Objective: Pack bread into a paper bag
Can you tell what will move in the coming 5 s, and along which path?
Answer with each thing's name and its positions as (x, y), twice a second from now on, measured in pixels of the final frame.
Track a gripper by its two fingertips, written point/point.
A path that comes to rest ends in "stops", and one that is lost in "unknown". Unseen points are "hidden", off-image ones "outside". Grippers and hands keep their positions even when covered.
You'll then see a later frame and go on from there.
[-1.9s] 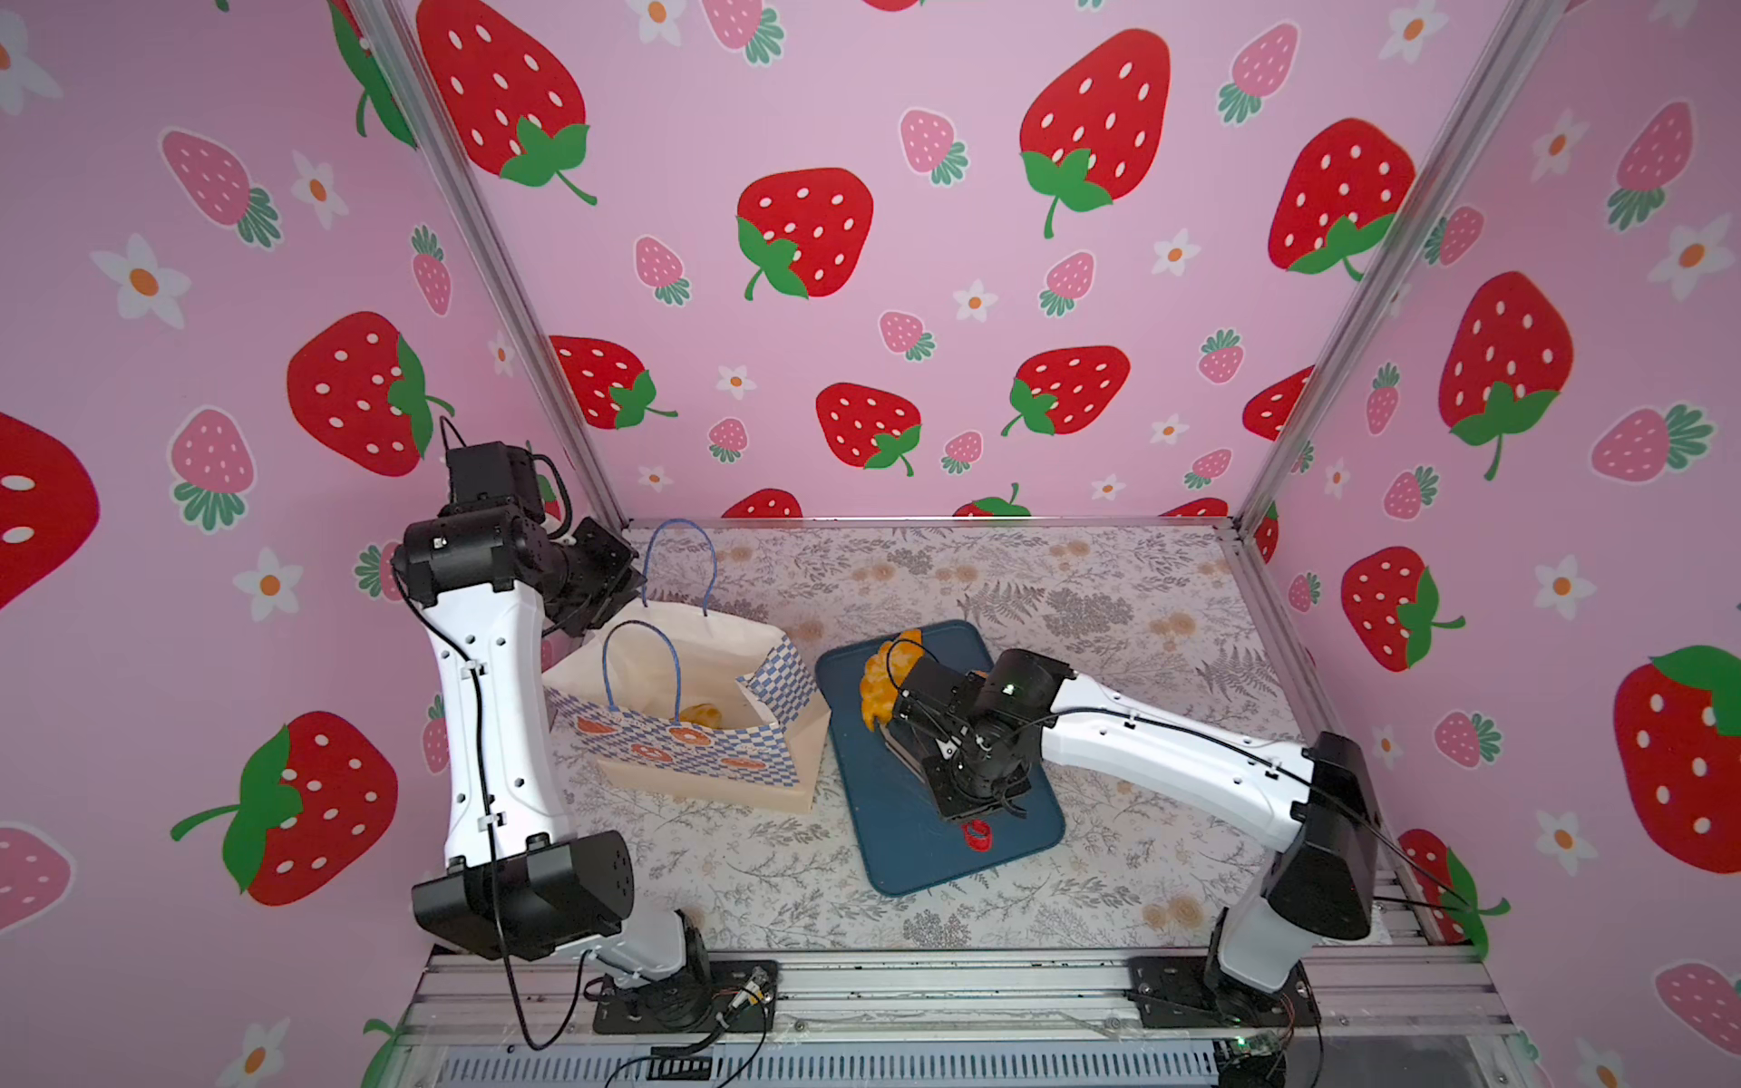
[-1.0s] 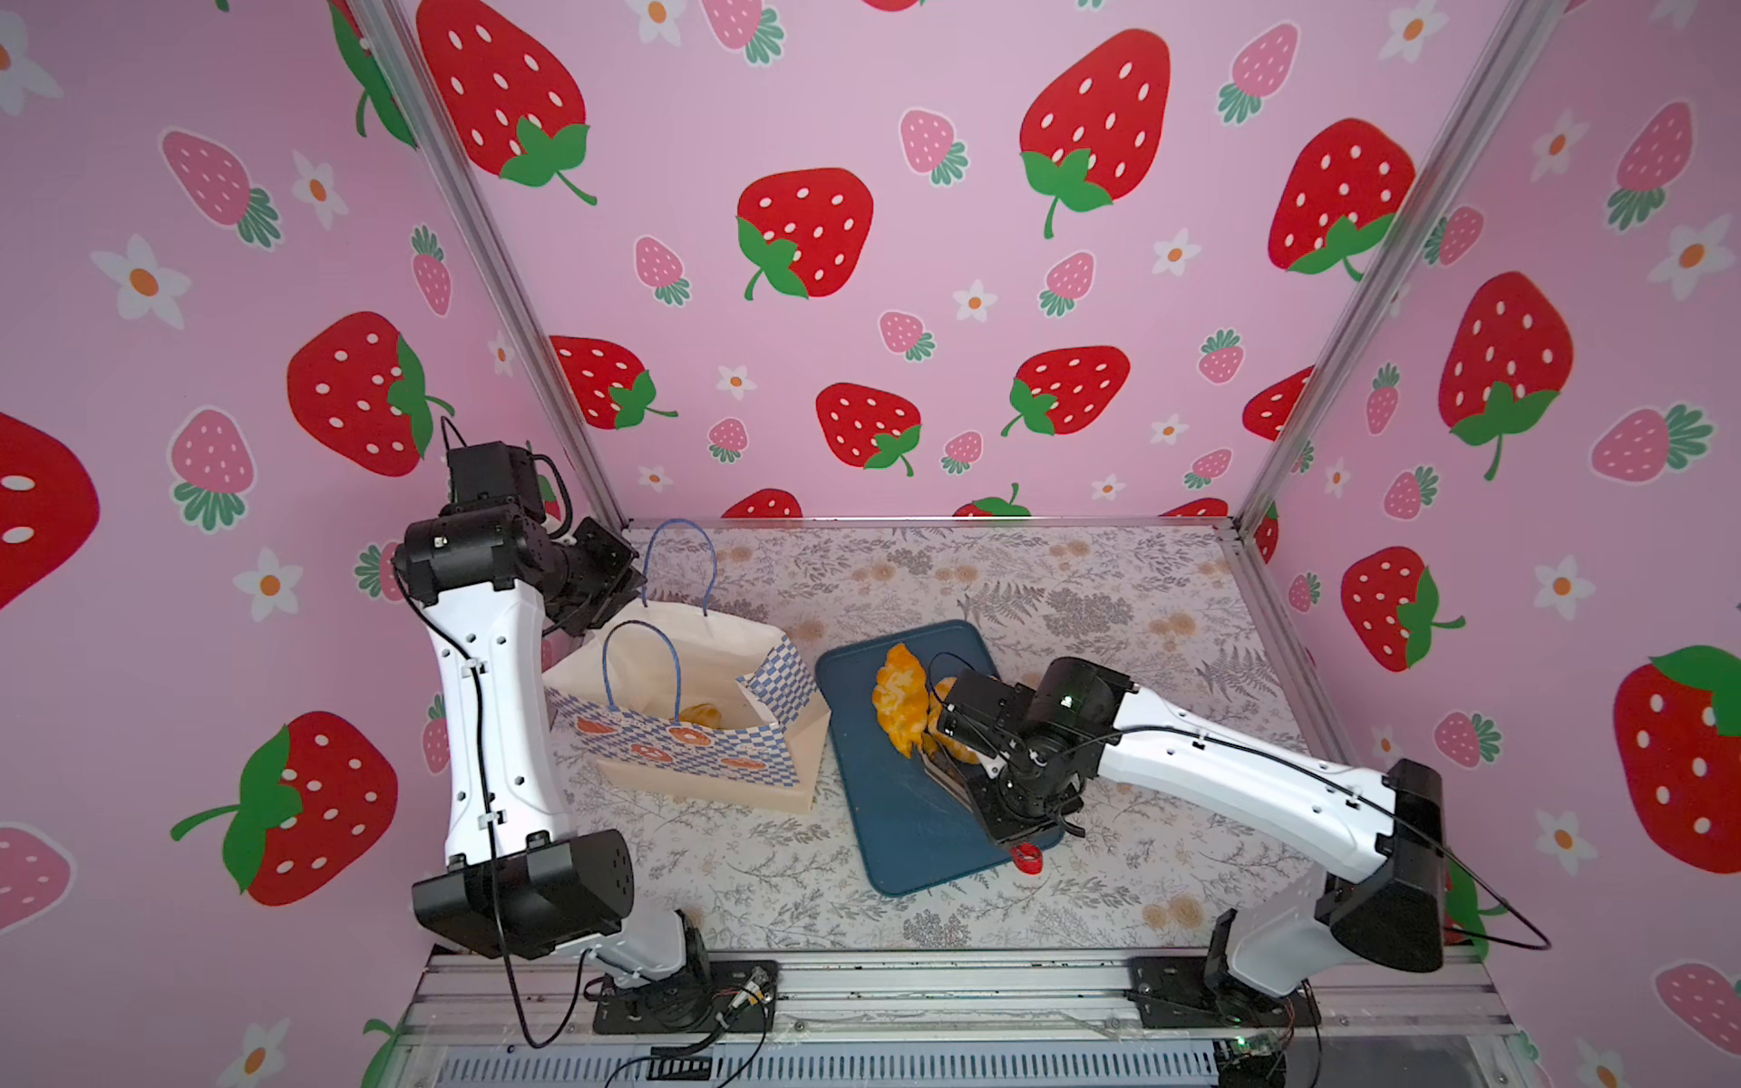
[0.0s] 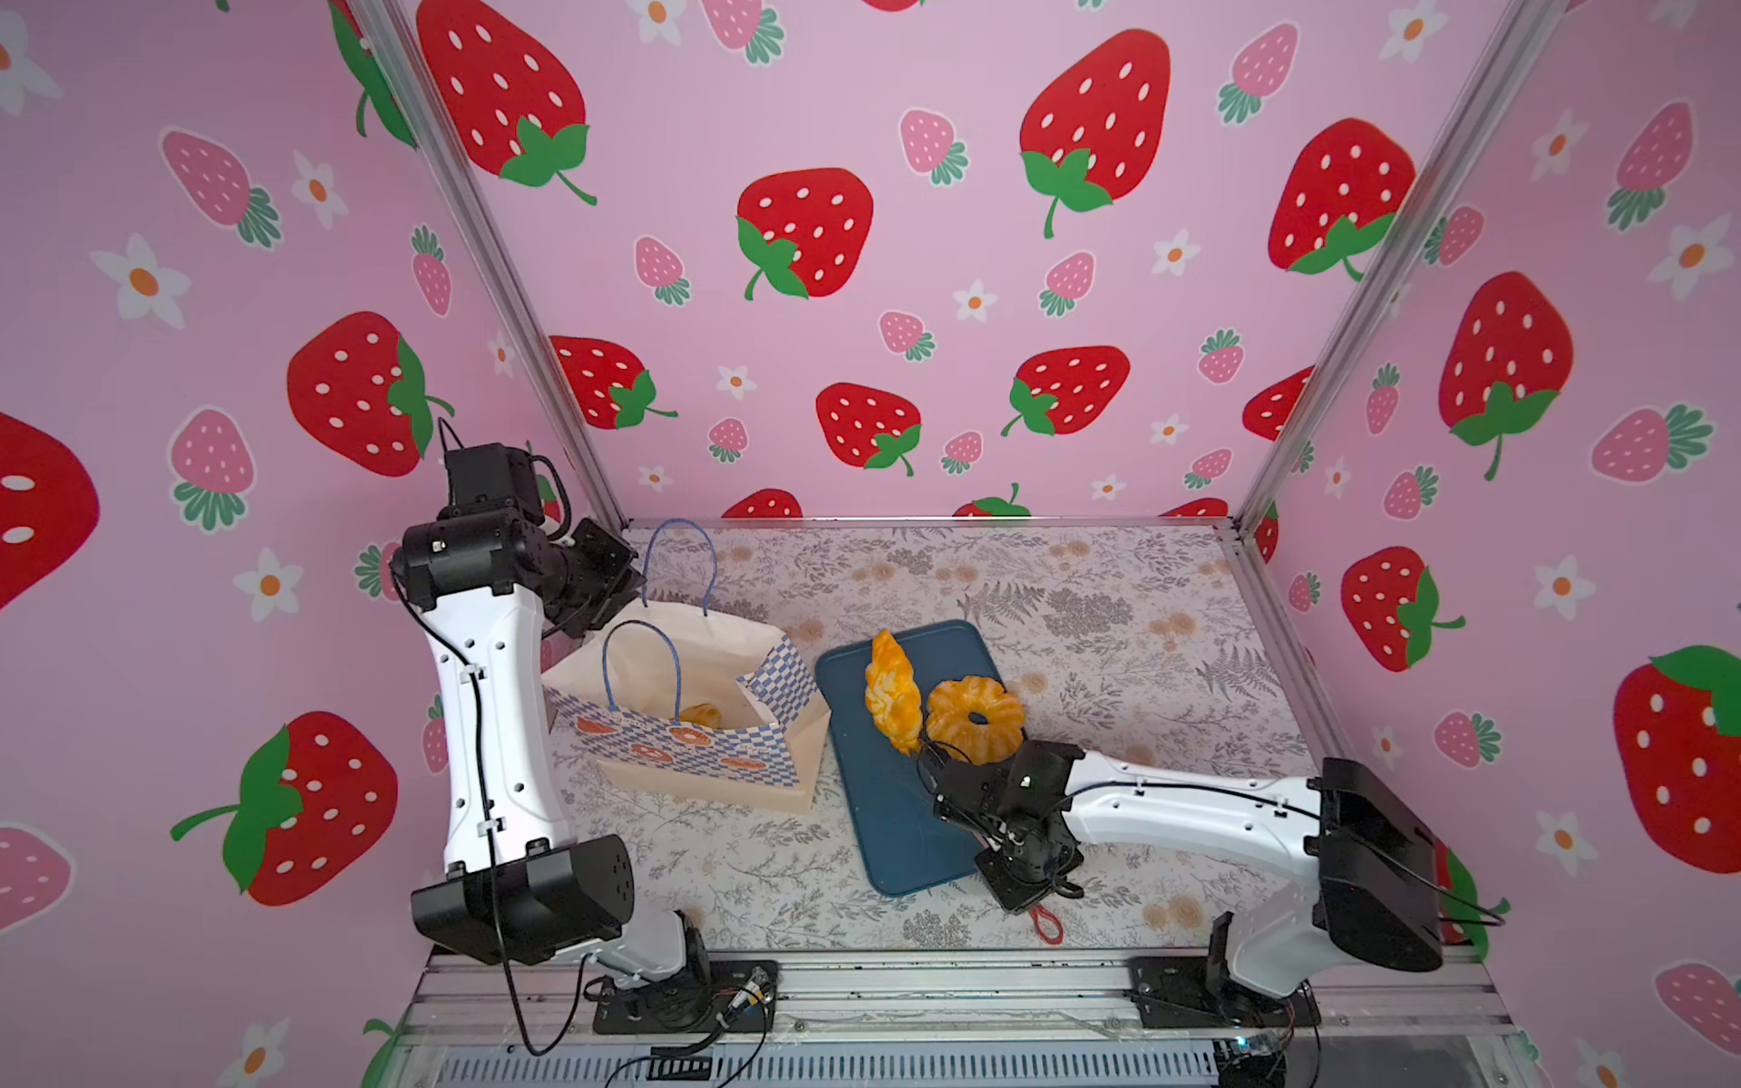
long golden bread: (892, 691) (876, 696) (900, 713) (891, 719) (884, 718) (895, 699) (911, 672) (853, 614) (795, 576) (748, 604) (703, 640)
metal tongs with red handle: (985, 838) (982, 838) (1006, 849) (1000, 851) (993, 840) (1004, 797) (1028, 767) (1001, 721) (976, 696) (962, 717) (923, 730)
left gripper: (634, 588)/(618, 604) (634, 588)/(618, 604) (637, 588)/(620, 604) (648, 581)/(632, 599) (650, 579)/(634, 598) (658, 577)/(642, 596) (675, 574)/(658, 593) (670, 568)/(653, 588) (658, 559)/(642, 581) (635, 548)/(618, 570) (607, 553)/(590, 575)
right gripper: (1009, 900)/(1034, 887) (1007, 903)/(1031, 889) (1034, 908)/(1055, 898) (1027, 913)/(1049, 902) (1020, 906)/(1042, 895) (1034, 851)/(1055, 840) (1061, 819)/(1080, 802) (1045, 783)/(1063, 765) (1033, 765)/(1050, 746) (1031, 787)/(1047, 766) (993, 792)/(1010, 770)

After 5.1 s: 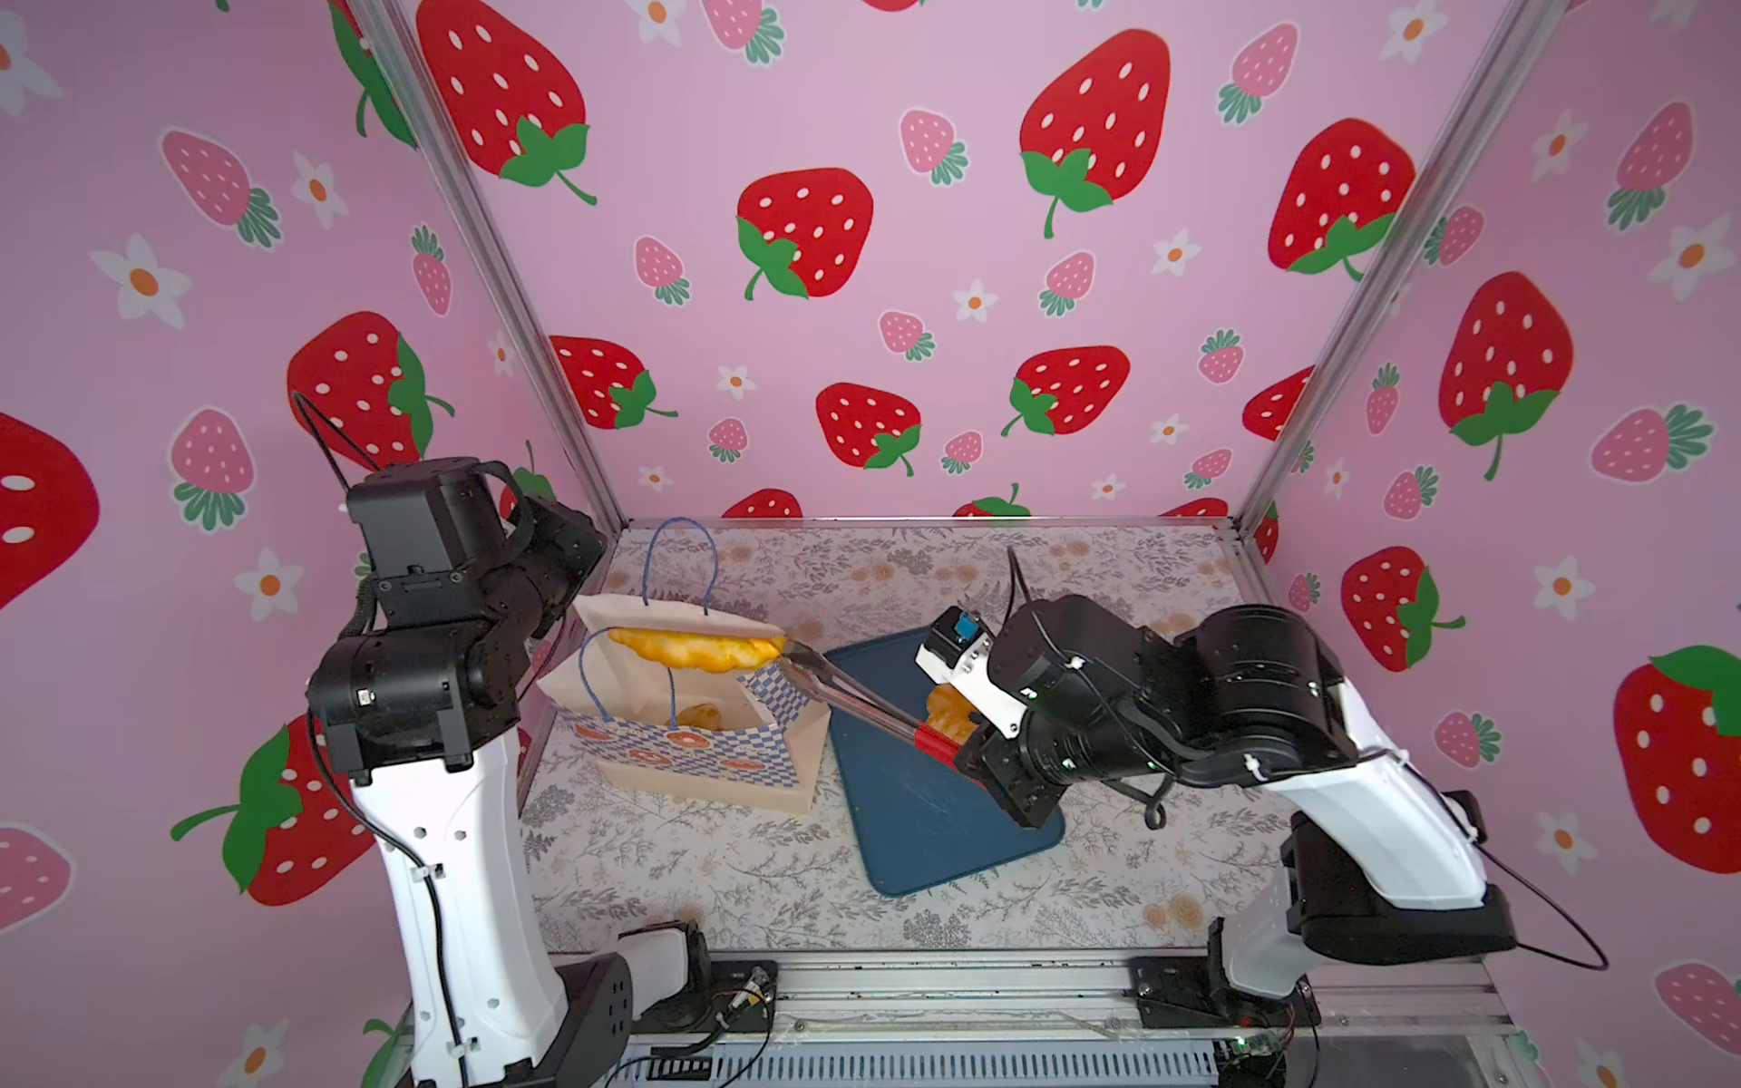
long golden bread: (694, 647) (661, 732) (666, 707) stops
metal tongs with red handle: (914, 732) (887, 688) (993, 708) (1101, 710) (1097, 714) (1090, 719) (1084, 706) (1076, 706) (1062, 802) (1023, 782) (1021, 791)
left gripper: (601, 555)/(585, 577) (593, 563)/(577, 585) (606, 559)/(590, 581) (617, 554)/(601, 576) (629, 549)/(613, 571) (632, 546)/(615, 568) (634, 543)/(618, 565) stops
right gripper: (985, 792)/(1001, 770) (955, 740)/(971, 718) (1035, 759)/(1053, 743) (1100, 757)/(1125, 753) (1081, 748)/(1108, 754) (1070, 746)/(1097, 755) (1065, 738)/(1091, 745) (1073, 755)/(1095, 756) (1079, 853)/(1104, 844) (1045, 827)/(1069, 816) (1048, 830)/(1071, 817)

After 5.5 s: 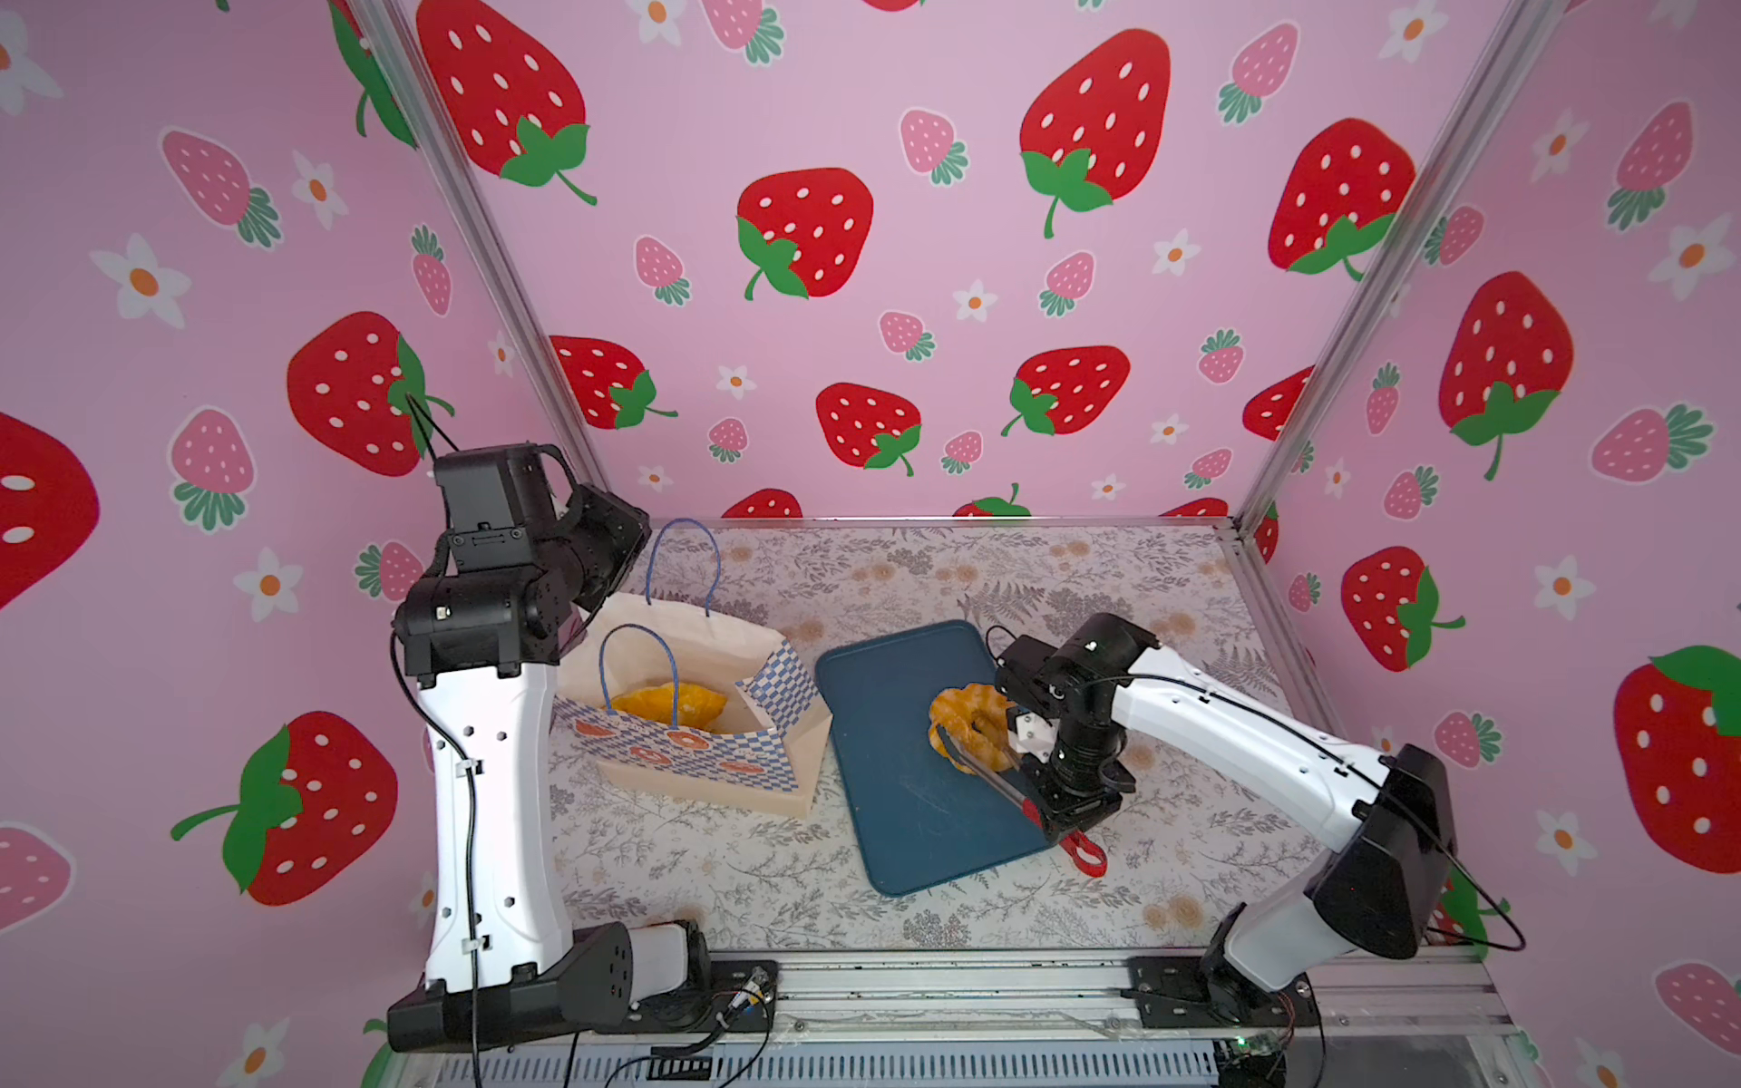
metal tongs with red handle: (1020, 800) (1019, 830) (1014, 858) (1001, 873) (1001, 873) (1001, 873) (1001, 873) (995, 856) (988, 835) (995, 825) (1055, 832)
right gripper: (1050, 832)/(1072, 819) (1042, 850)/(1075, 835) (1040, 857)/(1074, 834) (1040, 819)/(1049, 773) (1037, 805)/(1051, 758) (1036, 852)/(1059, 807) (1005, 935)/(1052, 896) (1003, 937)/(1052, 902) (1010, 918)/(1054, 888) (1026, 904)/(1066, 877) (1072, 890)/(1107, 873)

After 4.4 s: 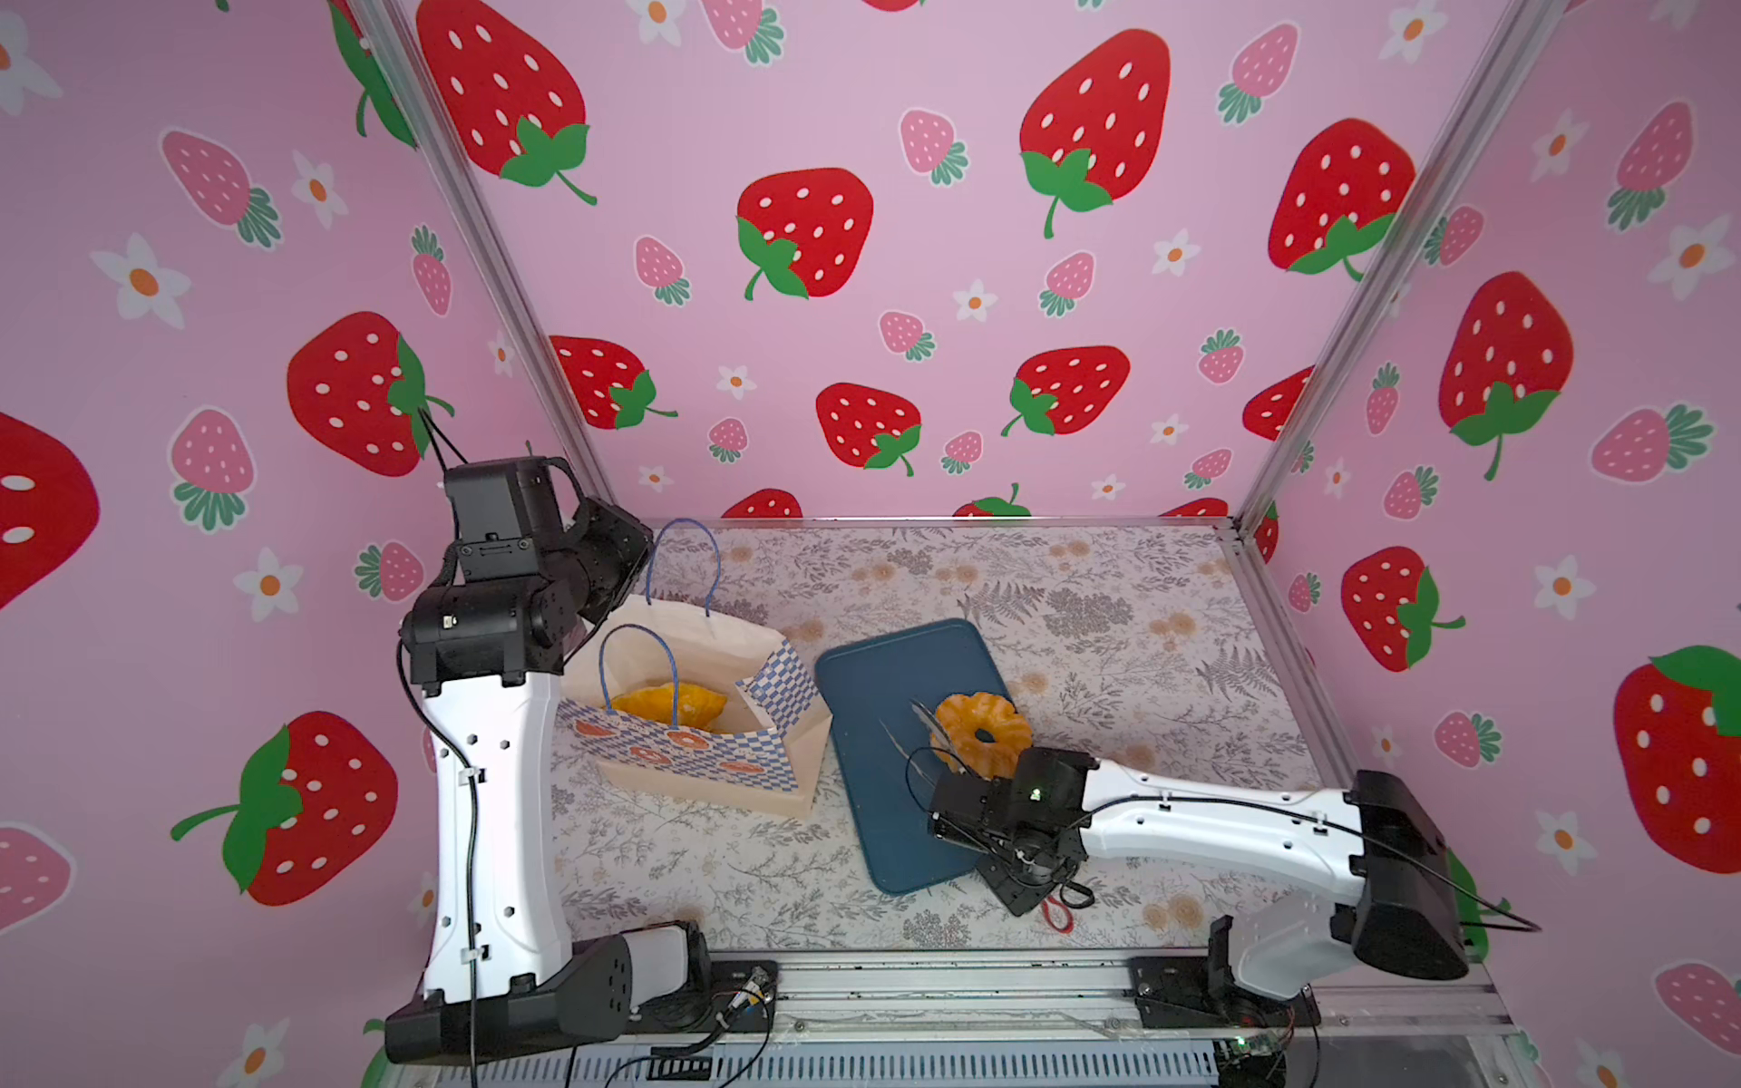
metal tongs with red handle: (982, 819) (1044, 837) (1097, 808) (1090, 789) (1085, 788) (1091, 788) (1103, 787) (1106, 791) (1089, 803) (1088, 820) (1102, 833)
left gripper: (650, 549)/(634, 571) (659, 539)/(643, 561) (665, 530)/(649, 551) (669, 519)/(652, 541) (674, 512)/(657, 534) (678, 508)/(662, 529) (683, 504)/(666, 526) stops
right gripper: (1015, 903)/(1055, 876) (1066, 898)/(1103, 877) (1094, 859)/(1122, 856) (1077, 832)/(1122, 836) (1070, 809)/(1123, 817) (1078, 801)/(1119, 807) (1093, 804)/(1117, 806) (1099, 811)/(1123, 811) (1083, 829)/(1108, 826) (1084, 839)/(1109, 834) (1095, 846)/(1124, 845)

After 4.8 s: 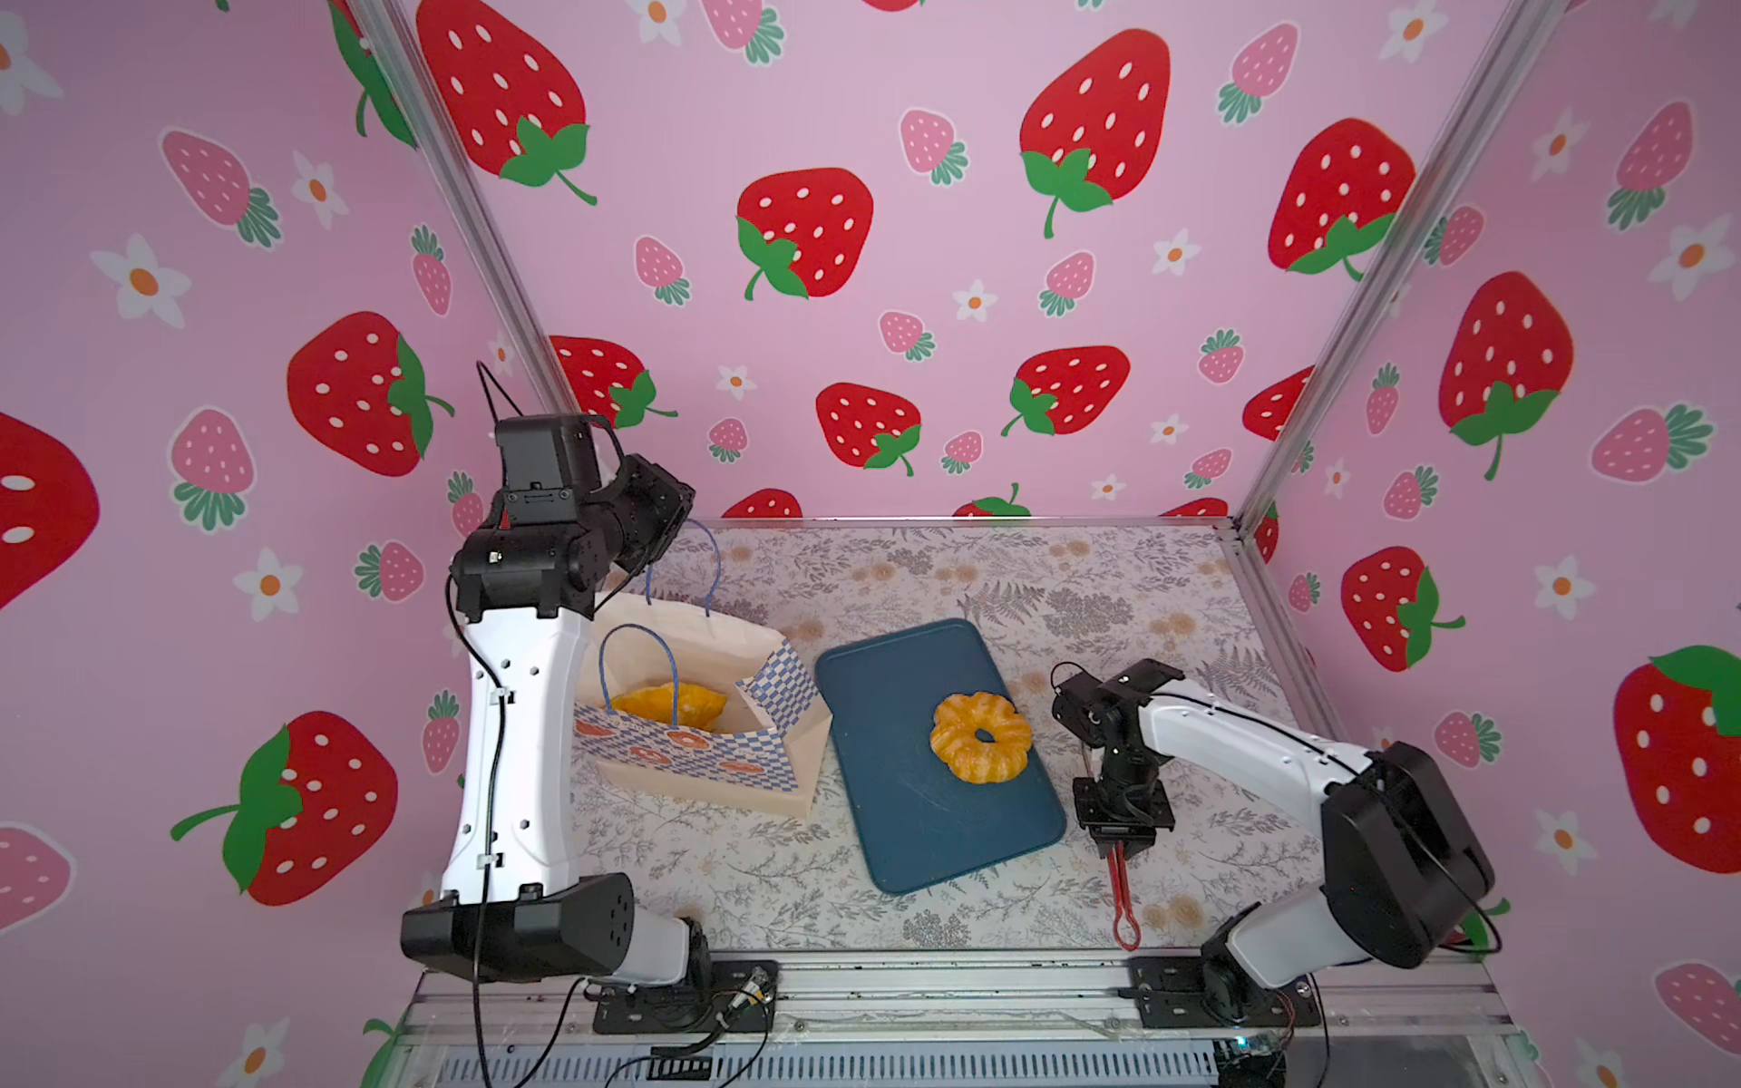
ring-shaped bread: (979, 737) (979, 737) (979, 737) (979, 737) (979, 737) (979, 737) (978, 738) (977, 740) (980, 736) (957, 682) (878, 584)
metal tongs with red handle: (1104, 835) (1098, 829) (1095, 823) (1089, 827) (1049, 857) (1055, 843) (1041, 823) (1026, 802) (1026, 804) (1002, 767) (926, 695)
right gripper: (1099, 849)/(1126, 846) (1088, 843)/(1120, 843) (1082, 838)/(1115, 840) (1080, 846)/(1105, 846) (1048, 875)/(1075, 866) (1053, 860)/(1077, 843) (1041, 845)/(1065, 828) (1028, 830)/(1053, 813) (1027, 828)/(1049, 812) (1004, 791)/(1025, 777) (935, 727)/(957, 716)

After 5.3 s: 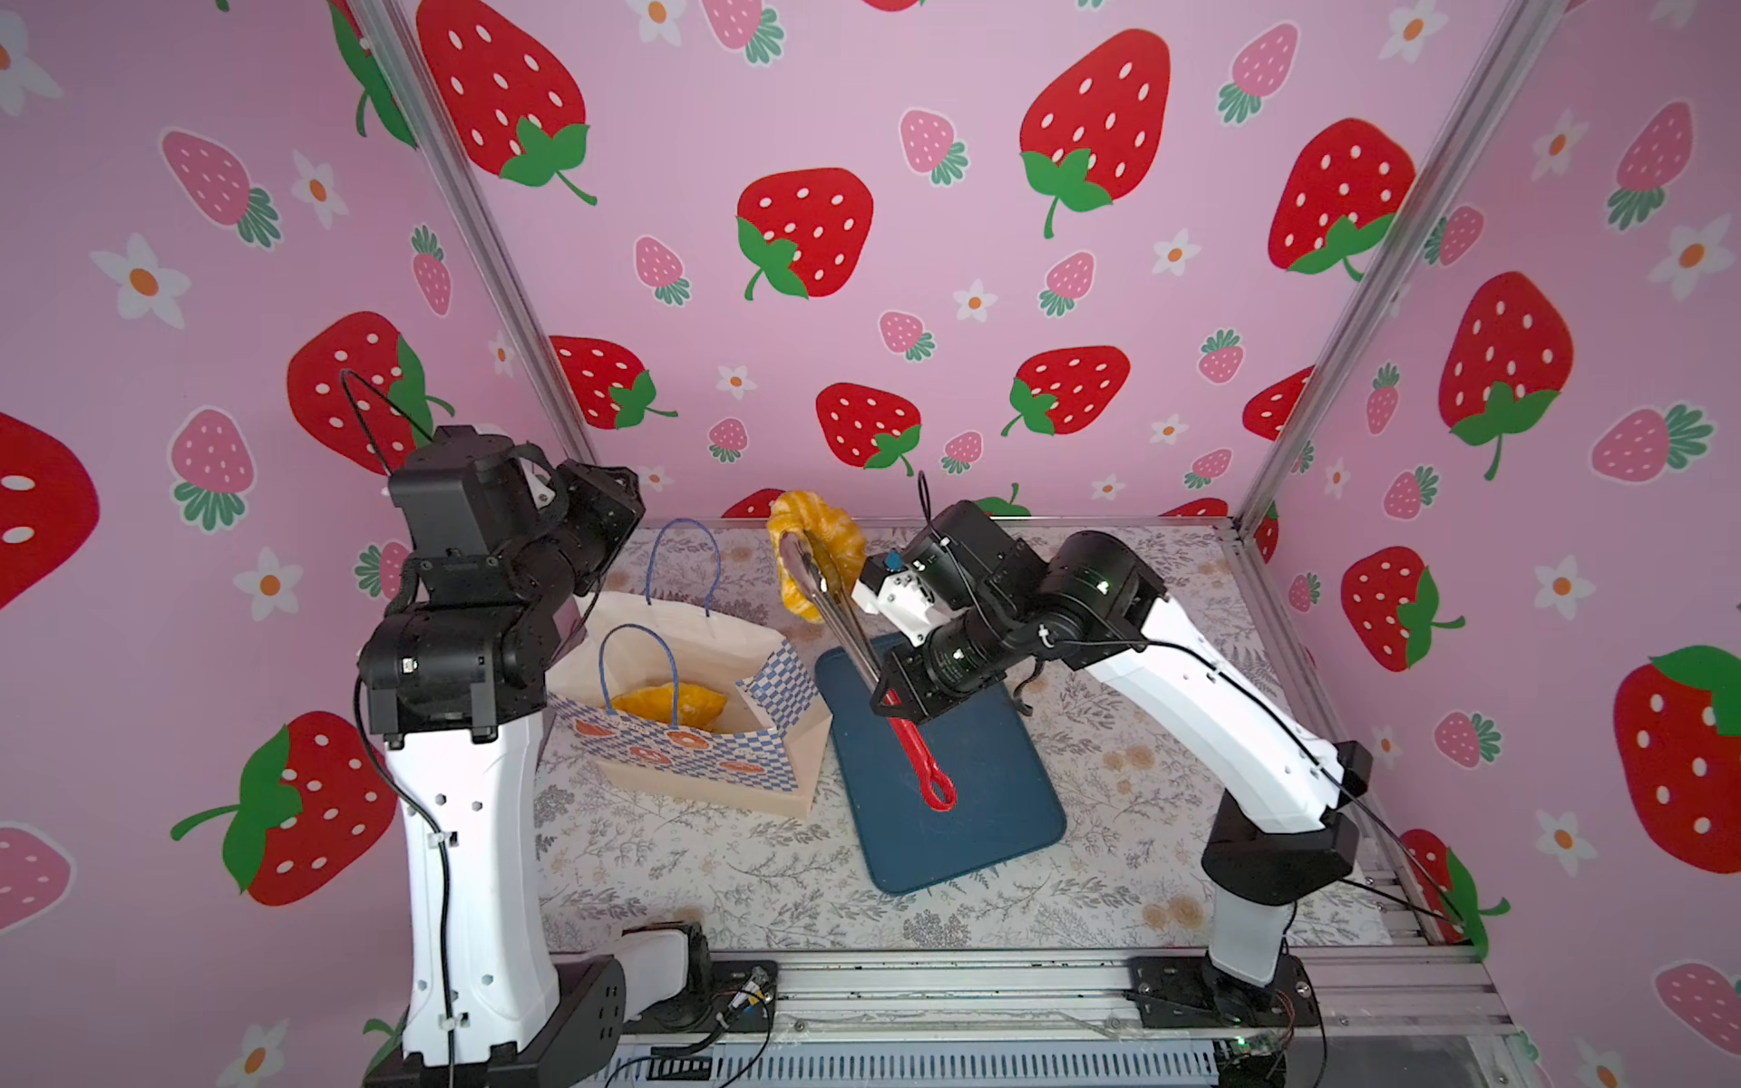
ring-shaped bread: (816, 555) (734, 593) (689, 613) (676, 611) (689, 632) (694, 645) (707, 685) (707, 710) (718, 719) stops
metal tongs with red handle: (868, 672) (803, 707) (764, 720) (748, 711) (752, 721) (766, 730) (786, 740) (786, 740) (810, 714) (845, 678) (873, 653)
left gripper: (639, 500)/(623, 522) (561, 528)/(542, 543) (556, 533)/(537, 547) (566, 533)/(547, 547) (575, 532)/(556, 546) (594, 522)/(575, 535) (607, 511)/(588, 525) (607, 511)/(588, 525) (613, 504)/(594, 519) (626, 492)/(607, 510) (637, 481)/(618, 500)
right gripper: (881, 713)/(903, 702) (823, 748)/(844, 734) (785, 761)/(807, 747) (767, 751)/(789, 737) (768, 757)/(790, 743) (782, 764)/(803, 748) (802, 767)/(819, 745) (802, 762)/(819, 740) (825, 733)/(837, 711) (857, 697)/(867, 675) (881, 672)/(892, 650)

